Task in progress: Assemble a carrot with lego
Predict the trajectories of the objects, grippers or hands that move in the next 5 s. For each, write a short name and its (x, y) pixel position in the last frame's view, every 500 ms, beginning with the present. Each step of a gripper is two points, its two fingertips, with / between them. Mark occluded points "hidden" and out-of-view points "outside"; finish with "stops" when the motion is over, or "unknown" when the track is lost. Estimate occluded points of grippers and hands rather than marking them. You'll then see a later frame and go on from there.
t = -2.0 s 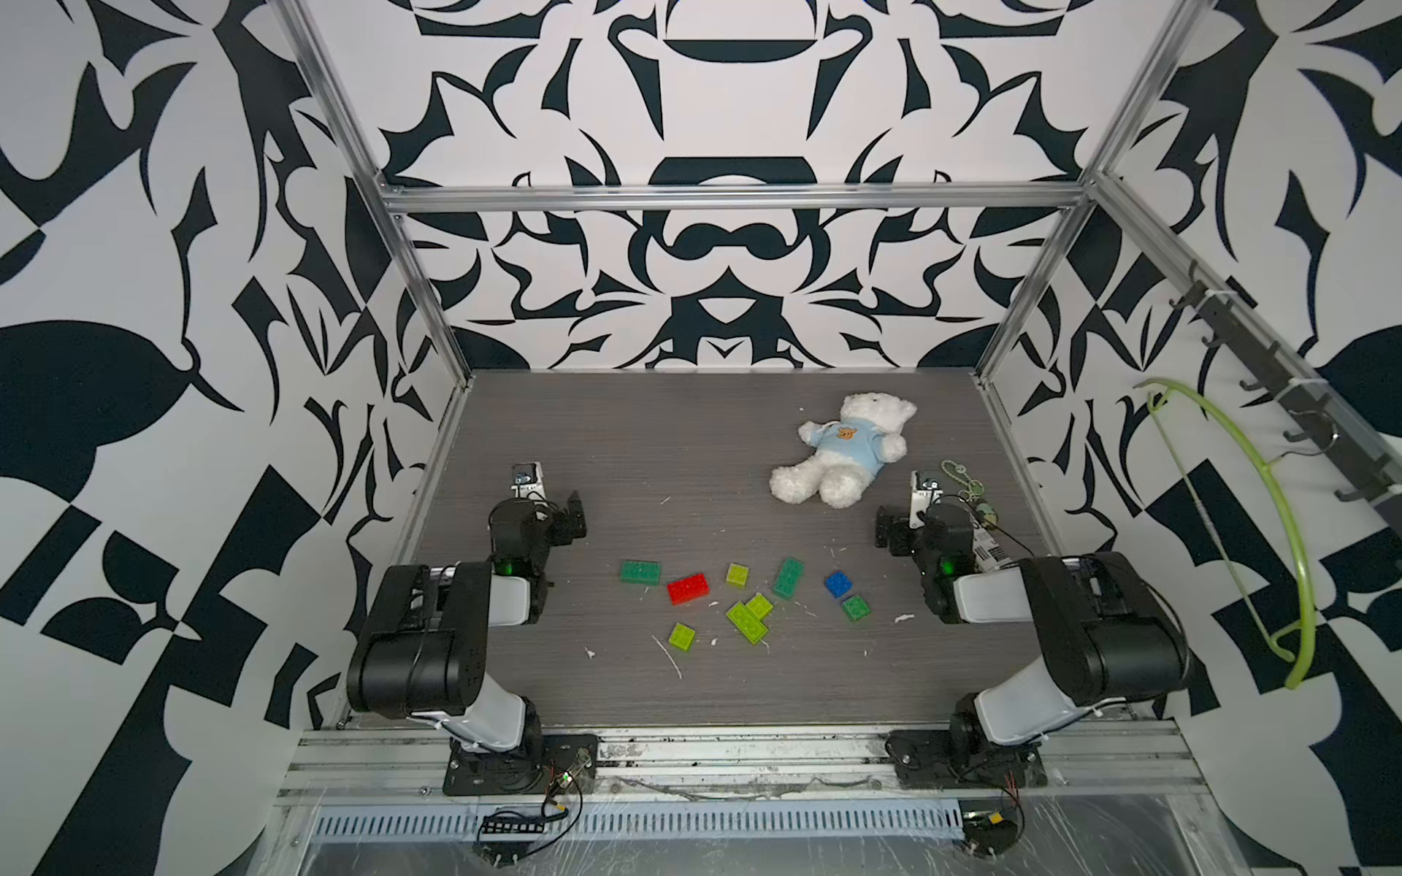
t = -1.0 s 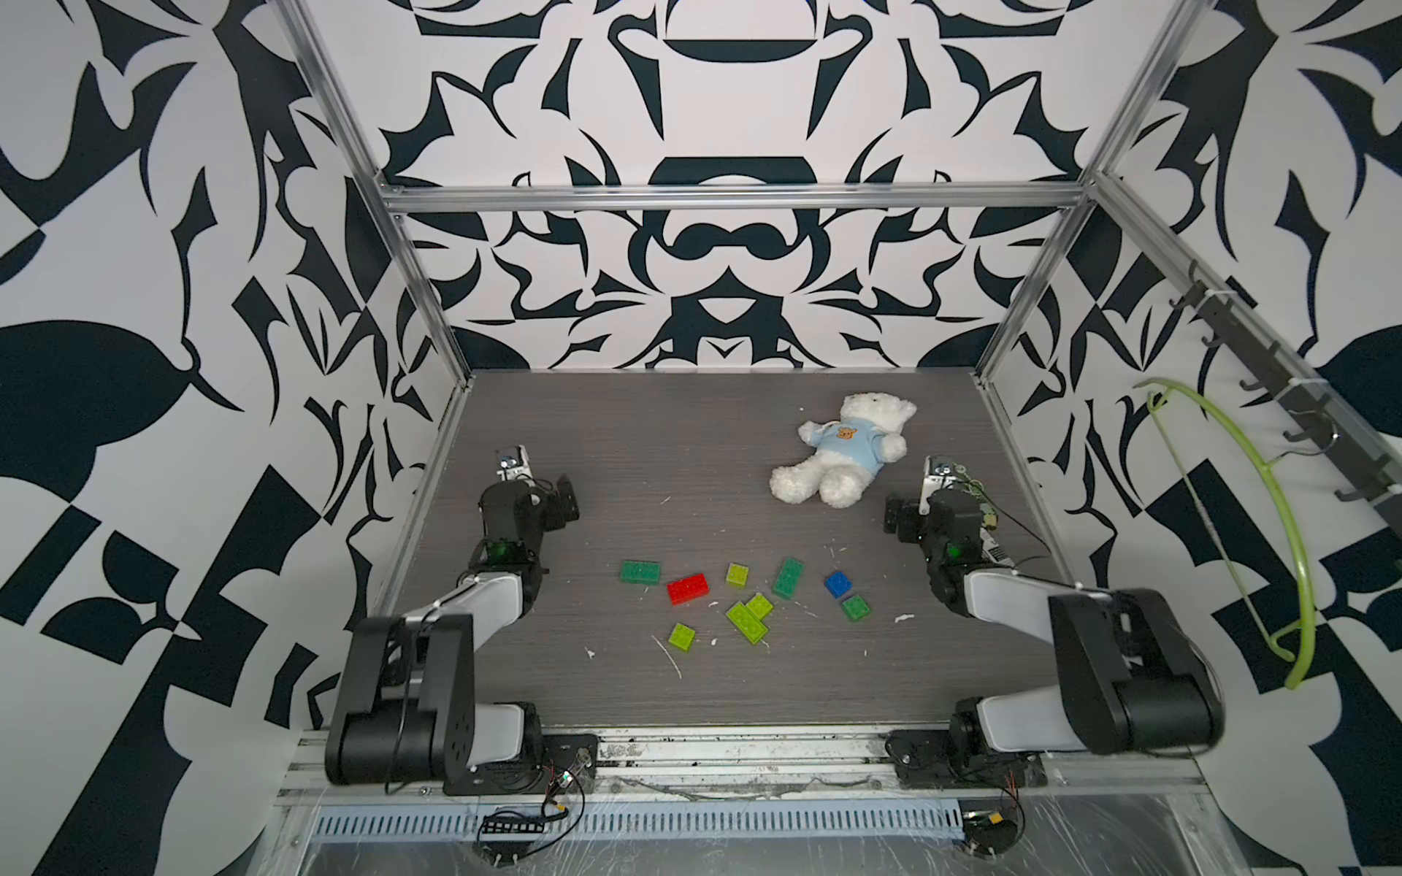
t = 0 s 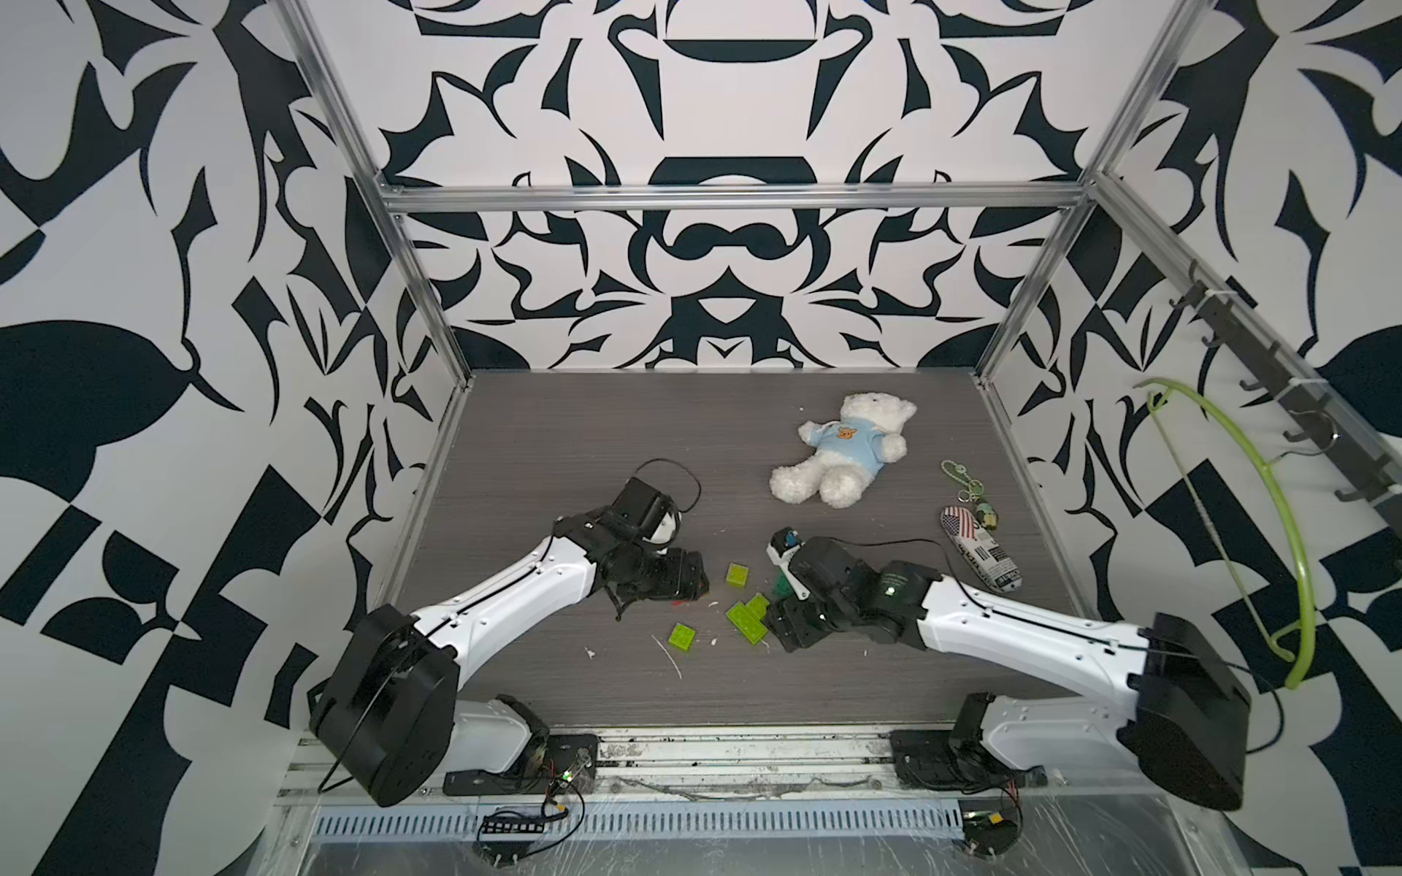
lime long brick: (747, 624) (747, 624) (747, 624) (747, 624) (747, 624) (747, 624) (747, 624) (743, 625) (736, 626) (733, 630) (721, 646)
lime square brick: (736, 574) (736, 574) (736, 574) hidden hidden (736, 574) (736, 574) (736, 574) hidden (690, 547) (690, 547)
left gripper: (705, 589)/(701, 561) (699, 637)/(707, 608) (704, 648)/(721, 621) (722, 633)/(742, 606) (728, 613)/(746, 586) (720, 576)/(733, 552) (702, 546)/(710, 524) (662, 526)/(670, 506) (625, 515)/(634, 493) stops
right gripper: (789, 648)/(767, 620) (805, 627)/(788, 597) (828, 609)/(815, 578) (843, 602)/(832, 570) (844, 601)/(832, 570) (839, 597)/(824, 573) (817, 614)/(800, 593) (758, 613)/(740, 596) (730, 593)/(711, 578) (754, 618)/(734, 601) (753, 639)/(729, 626)

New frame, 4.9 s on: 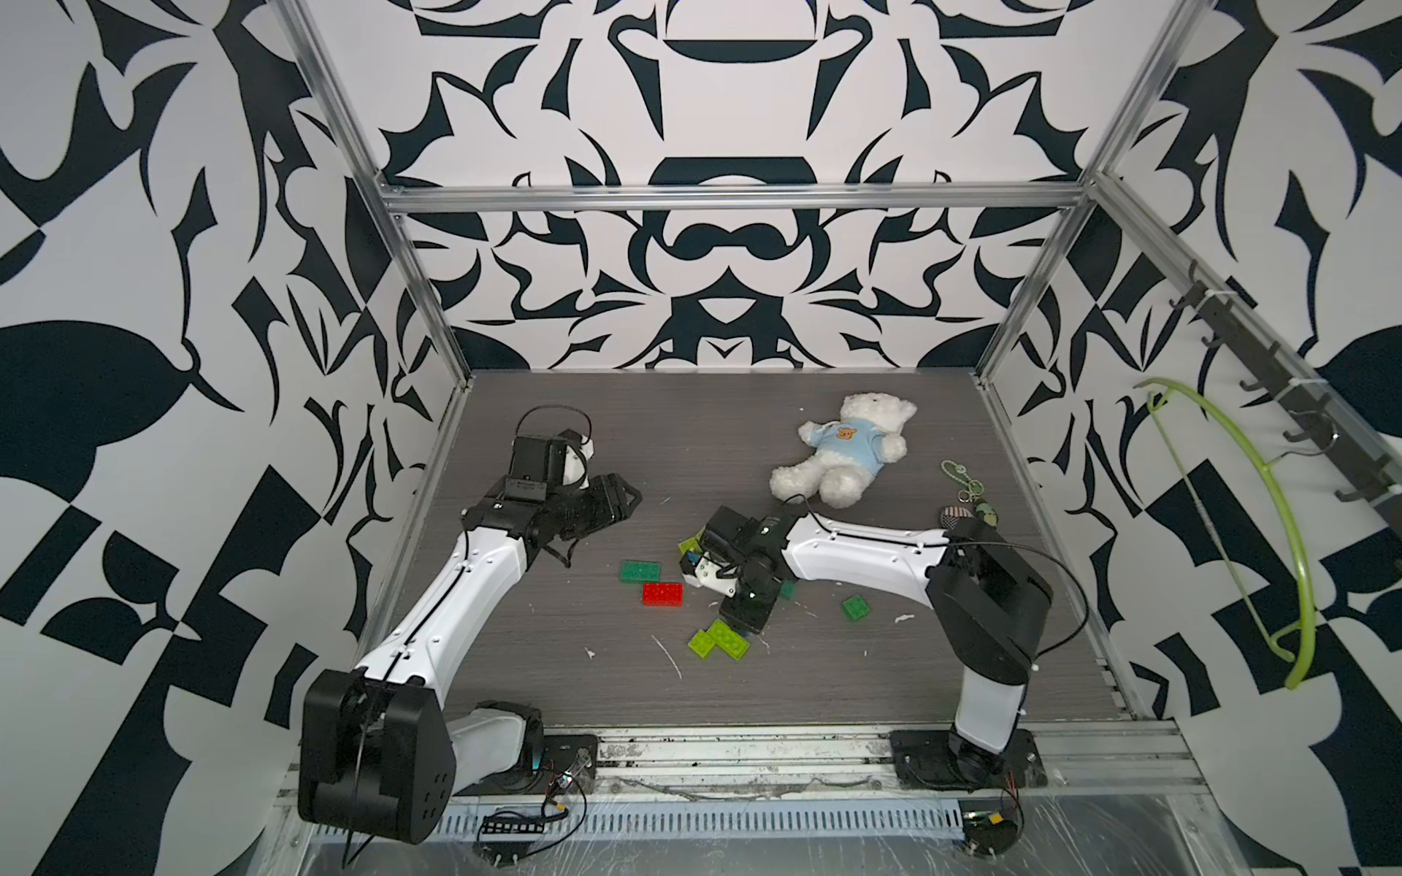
lime long brick: (727, 637) (701, 670) stops
lime square brick: (701, 644) (673, 675) stops
left gripper: (629, 515)/(637, 493) (629, 515)/(640, 493) (630, 515)/(641, 493) (638, 514)/(649, 492) (641, 511)/(653, 490) (645, 507)/(657, 487) (646, 506)/(659, 486) (645, 506)/(658, 486) (615, 501)/(627, 481) (596, 499)/(607, 480) (594, 499)/(606, 480)
right gripper: (747, 635)/(725, 620) (772, 650)/(743, 643) (788, 638)/(762, 625) (847, 590)/(831, 562) (853, 596)/(834, 578) (860, 602)/(837, 595) (863, 604)/(840, 603) (835, 611)/(813, 602) (772, 624)/(749, 611) (756, 633)/(732, 624) (756, 637)/(732, 626)

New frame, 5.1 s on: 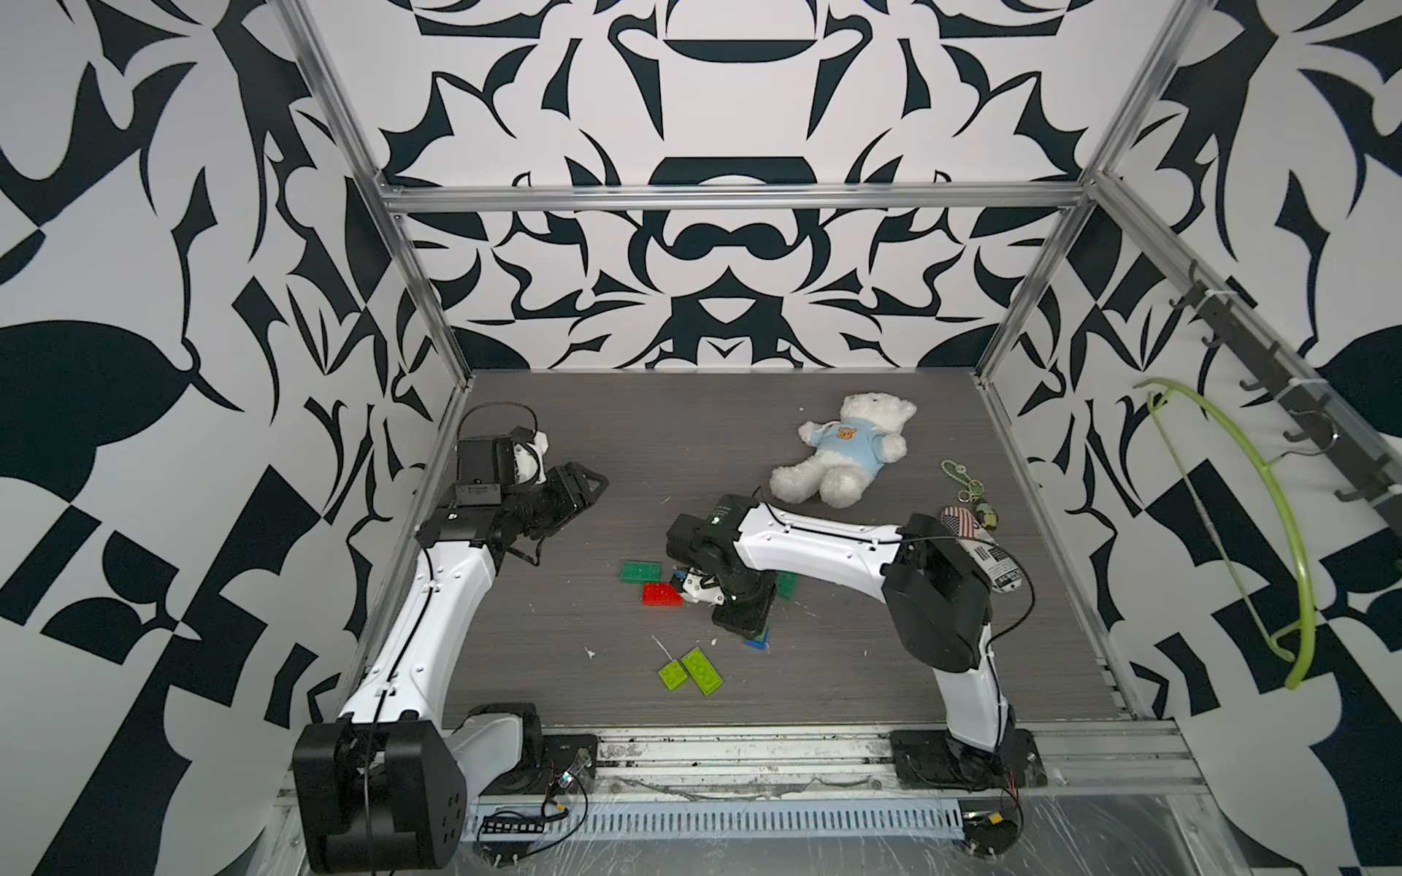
left gripper: (594, 499)/(607, 480) (596, 499)/(609, 480) (596, 499)/(609, 480) (596, 499)/(611, 480) (597, 499)/(611, 480) (604, 501)/(617, 481) (642, 524)/(655, 504) (644, 527)/(655, 507) (644, 528)/(655, 508) (646, 529)/(658, 510) (659, 545)/(675, 527)
right gripper: (756, 637)/(732, 626) (760, 639)/(736, 629) (765, 642)/(740, 631) (767, 644)/(743, 633) (764, 642)/(738, 631) (774, 610)/(749, 594) (802, 581)/(783, 559) (800, 585)/(774, 574) (793, 593)/(768, 584) (787, 610)/(764, 595) (774, 636)/(750, 621)

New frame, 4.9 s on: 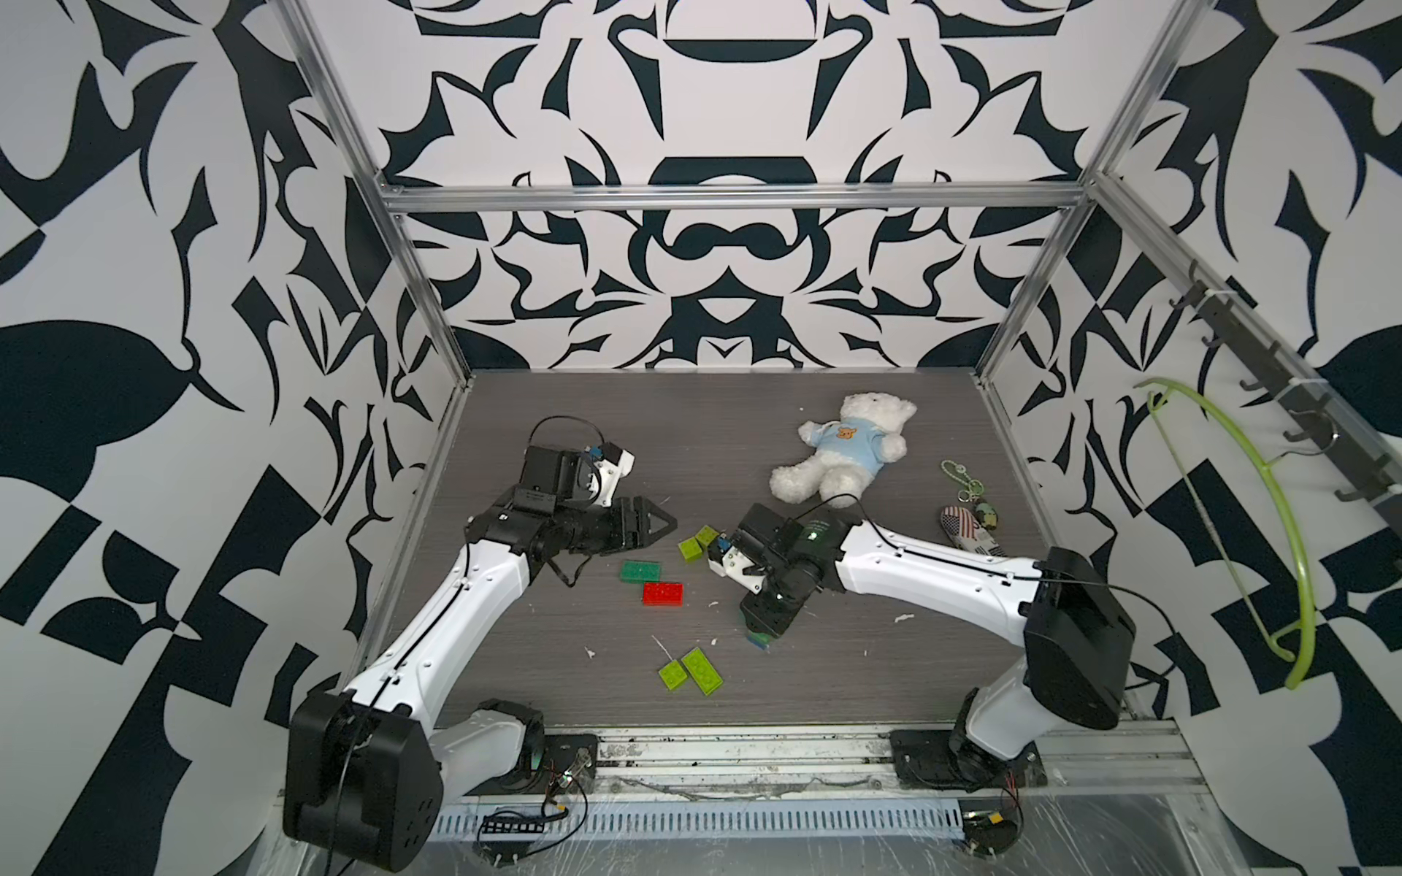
left gripper: (659, 539)/(675, 521) (655, 587)/(675, 567) stops

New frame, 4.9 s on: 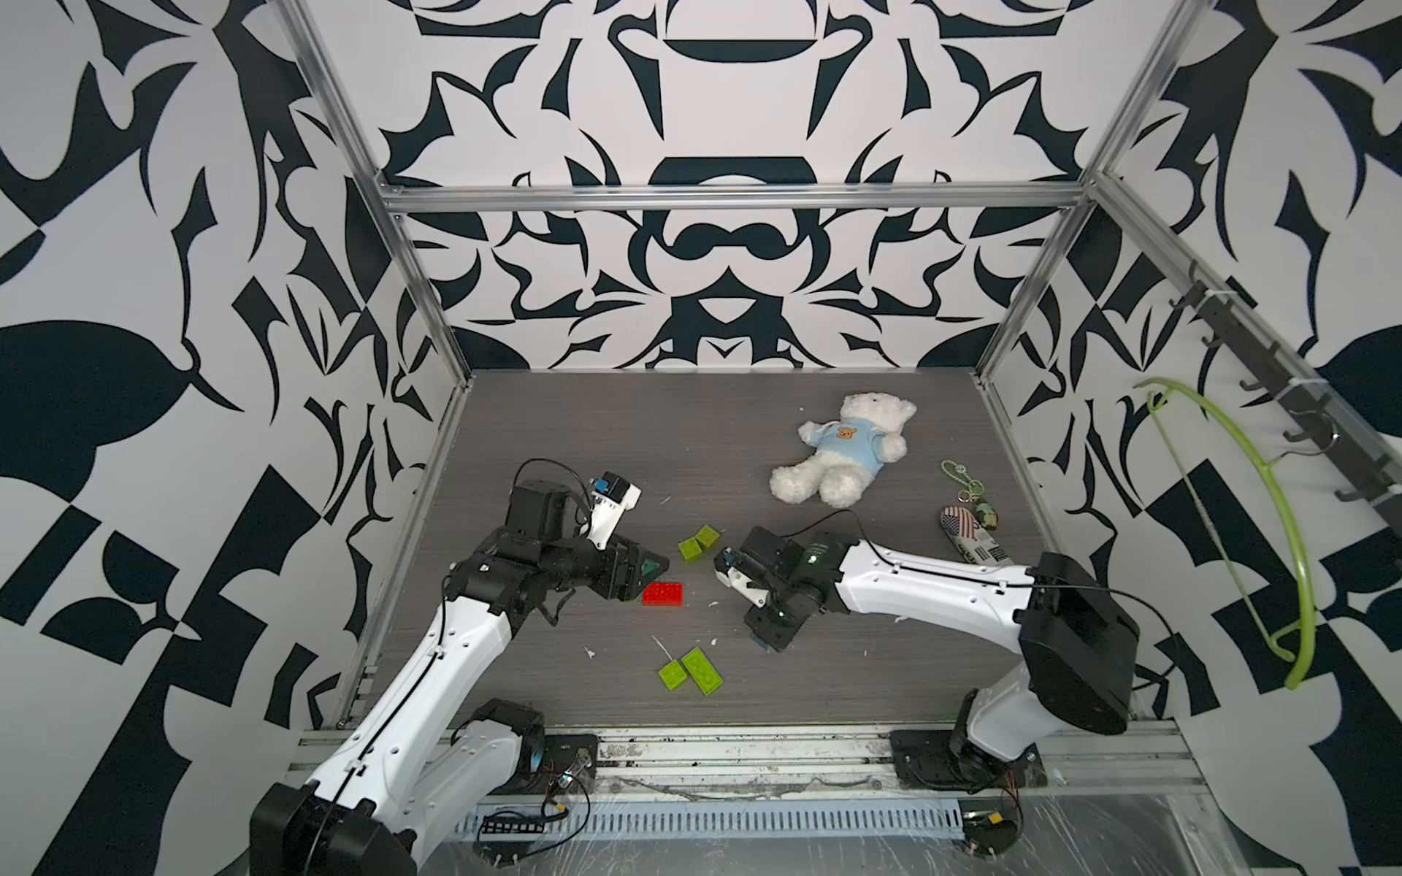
red long brick: (662, 593) (662, 593) (662, 593) (662, 593) (662, 593) (662, 593) (662, 593) hidden (666, 591) (679, 587) (702, 586)
left gripper: (648, 585)/(668, 565) (648, 585)/(668, 565) (648, 583)/(668, 564) (648, 578)/(666, 558) (646, 565)/(658, 543) (662, 557)/(668, 534) (666, 594)/(681, 572) (662, 610)/(668, 583) (662, 609)/(664, 581) (674, 602)/(677, 576) (695, 598)/(701, 575)
right gripper: (778, 648)/(751, 629) (762, 639)/(736, 620) (757, 638)/(732, 618) (757, 643)/(731, 620) (768, 621)/(740, 595) (783, 583)/(758, 560) (810, 577)/(784, 551) (816, 575)/(789, 547) (815, 576)/(789, 547) (825, 569)/(800, 542) (838, 559)/(815, 533)

